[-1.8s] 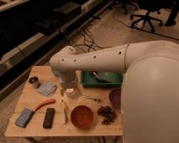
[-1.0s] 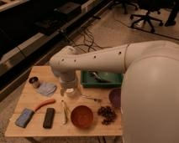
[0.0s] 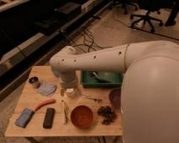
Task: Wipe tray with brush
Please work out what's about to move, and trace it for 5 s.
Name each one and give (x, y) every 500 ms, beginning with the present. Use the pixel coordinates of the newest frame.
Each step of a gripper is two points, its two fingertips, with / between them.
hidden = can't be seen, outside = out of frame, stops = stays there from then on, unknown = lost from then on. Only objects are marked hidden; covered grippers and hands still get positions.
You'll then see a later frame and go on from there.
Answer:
robot's right gripper: (62, 94)/(80, 92) (62, 94)/(80, 92) (63, 93)/(81, 91) (77, 81)/(94, 80) (90, 76)/(107, 78) (94, 75)/(110, 77) (101, 70)/(117, 72) (113, 68)/(126, 70) (113, 68)/(126, 70) (108, 69)/(119, 69) (101, 71)/(112, 66)

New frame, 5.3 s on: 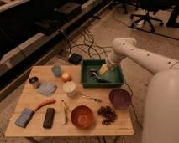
black dish brush: (98, 77) (98, 77) (98, 77) (98, 77) (98, 77) (99, 78) (99, 78) (103, 79) (108, 74) (109, 71) (105, 70)
robot's right gripper: (99, 73)/(110, 68) (99, 74)/(109, 68) (96, 73)/(106, 68) (92, 76)/(101, 71) (91, 78)/(100, 73) (90, 80)/(99, 75) (94, 80)/(97, 78) (99, 79)/(100, 78) (105, 71)/(105, 71) (103, 69)/(104, 69) (98, 66)/(99, 66)

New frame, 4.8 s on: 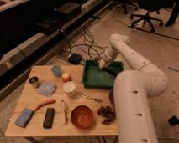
black dish brush: (107, 69) (102, 71) (101, 74) (102, 79) (110, 81) (115, 80) (118, 77) (116, 74) (112, 71) (107, 70) (101, 71)
robot's right gripper: (101, 67)/(101, 66) (95, 68)/(96, 68) (93, 73)/(94, 72) (96, 77)/(97, 77) (104, 79)/(105, 79) (110, 77)/(111, 77) (112, 73)/(113, 73) (112, 71)/(113, 71) (107, 68)/(108, 68) (102, 68)/(103, 68) (94, 69)/(95, 69)

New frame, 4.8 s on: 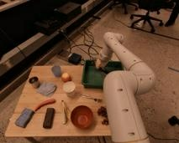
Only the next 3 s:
black dish brush: (103, 70) (98, 72) (98, 74) (100, 76) (102, 77) (106, 81) (110, 86)
robot's right gripper: (98, 68)/(98, 67) (91, 70)/(92, 70) (91, 73)/(92, 73) (95, 73)/(95, 73) (96, 74)/(97, 74) (100, 78)/(101, 78) (105, 83)/(106, 83)

